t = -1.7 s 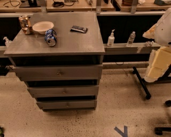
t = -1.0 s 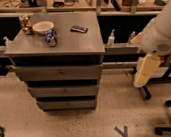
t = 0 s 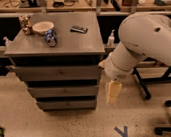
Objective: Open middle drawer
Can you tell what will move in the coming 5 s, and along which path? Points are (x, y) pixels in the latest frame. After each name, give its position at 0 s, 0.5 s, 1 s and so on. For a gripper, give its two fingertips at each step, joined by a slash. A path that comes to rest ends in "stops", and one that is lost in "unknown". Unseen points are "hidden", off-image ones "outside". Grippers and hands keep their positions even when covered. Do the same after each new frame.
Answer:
robot gripper with yellow fingers: (99, 64)/(110, 104) (100, 66)/(110, 98) (100, 69)/(108, 99) (98, 75)/(106, 103) (95, 82)/(103, 108) (93, 83)/(101, 108) (91, 84)/(98, 109) (89, 84)/(95, 110) (84, 83)/(90, 108) (81, 81)/(86, 104) (78, 80)/(84, 102)

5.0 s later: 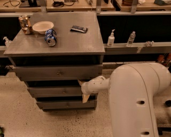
robot gripper with yellow fingers: (78, 80)/(84, 102) (76, 82)/(81, 102) (75, 84)/(81, 103) (76, 86)/(82, 106) (76, 89)/(83, 111) (76, 89)/(82, 109) (77, 89)/(84, 111) (78, 87)/(86, 111) (82, 80)/(87, 104) (79, 87)/(82, 101) (77, 90)/(80, 100)

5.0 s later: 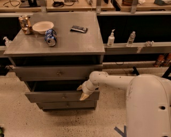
grey middle drawer: (63, 92) (63, 93) (63, 94) (63, 95) (63, 96) (63, 97) (63, 98) stops
robot gripper with yellow fingers: (77, 90)/(80, 100) (77, 91)/(81, 104) (77, 93)/(81, 106) (78, 96)/(82, 107) (79, 98)/(83, 108) (80, 100)/(85, 113) (81, 102)/(88, 117) (81, 103)/(86, 114) (81, 104)/(90, 120) (83, 97)/(90, 114) (85, 89)/(91, 108)

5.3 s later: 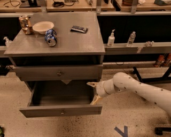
grey middle drawer: (63, 99) (63, 99) (63, 99) (63, 99) (63, 99) (63, 99) (63, 99) (62, 100) (62, 101) stops
robot gripper with yellow fingers: (87, 83)/(91, 104) (80, 88)/(82, 97) (75, 94)/(76, 97) (75, 99)/(76, 101) (75, 98)/(75, 100) (74, 100)/(75, 101) (73, 102)/(74, 103) (73, 104)/(74, 105) (73, 106)/(75, 108) (75, 106)/(76, 108) (77, 106)/(78, 108)

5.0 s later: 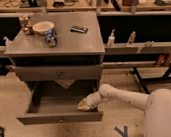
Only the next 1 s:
robot gripper with yellow fingers: (77, 106)/(78, 108) (84, 102)/(85, 104) (91, 97)/(92, 100)

